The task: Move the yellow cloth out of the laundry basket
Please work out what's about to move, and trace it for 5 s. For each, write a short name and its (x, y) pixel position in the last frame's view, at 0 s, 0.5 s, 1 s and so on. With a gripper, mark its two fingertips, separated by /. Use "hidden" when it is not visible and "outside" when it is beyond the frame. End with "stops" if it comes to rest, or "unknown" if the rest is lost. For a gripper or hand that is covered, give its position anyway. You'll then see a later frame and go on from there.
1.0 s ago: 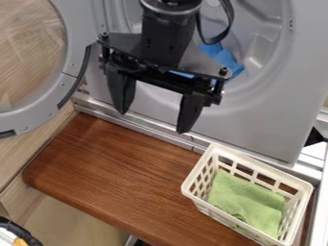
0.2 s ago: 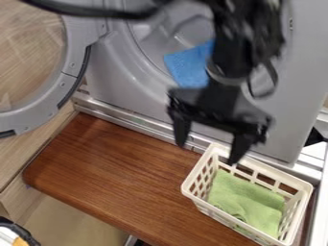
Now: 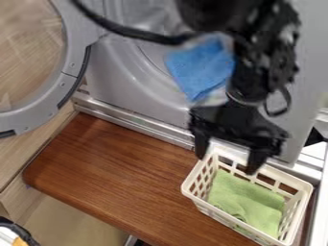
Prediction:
yellow-green cloth: (246, 205) (246, 205) (246, 206) (247, 206) (247, 206) (244, 195) (237, 176) (230, 156) (203, 140) (151, 133) (126, 145)
black robot gripper: (200, 159)/(249, 174) (215, 186)/(260, 199) (212, 203)/(253, 217) (221, 206)/(249, 216) (230, 208)/(246, 214) (230, 195)/(241, 199) (224, 171)/(235, 175) (217, 148)/(229, 151) (192, 129)/(203, 132) (142, 122)/(153, 126) (114, 137)/(124, 140)

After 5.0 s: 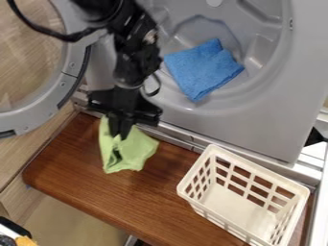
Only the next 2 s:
yellow-green cloth: (126, 145) (114, 164) (107, 172) (102, 174) (102, 174)
black robot gripper: (114, 137)/(124, 140) (99, 158)/(108, 160) (83, 166)/(98, 170) (70, 156)/(101, 161) (72, 147)/(111, 154)

